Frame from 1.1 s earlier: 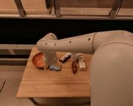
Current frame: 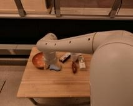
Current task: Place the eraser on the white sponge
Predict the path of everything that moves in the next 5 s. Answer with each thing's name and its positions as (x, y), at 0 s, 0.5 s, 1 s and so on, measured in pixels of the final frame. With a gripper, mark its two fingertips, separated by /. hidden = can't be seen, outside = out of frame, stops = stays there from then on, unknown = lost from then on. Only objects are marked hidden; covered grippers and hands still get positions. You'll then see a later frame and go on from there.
robot's right gripper: (45, 70)/(58, 68) (45, 70)/(58, 68) (45, 70)/(58, 68) (45, 70)/(58, 68) (45, 66)/(58, 66) (52, 52)/(63, 54) (56, 50)/(67, 52) (59, 51)/(70, 53) (58, 54)/(69, 57) (59, 54)/(68, 58) (59, 55)/(68, 59)

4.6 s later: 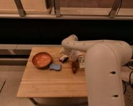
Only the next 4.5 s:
black and white eraser: (65, 58) (65, 58) (65, 58) (65, 57) (63, 56) (56, 54) (55, 59) (54, 63) stops
robot's right gripper: (58, 54)/(68, 58) (59, 55)/(68, 59) (59, 57)/(67, 60) (61, 58)/(64, 59) (61, 55)/(62, 55) (55, 54)/(56, 54) (54, 59)/(55, 59) (53, 62)/(54, 62) (49, 61)/(58, 64) (47, 60)/(60, 64)

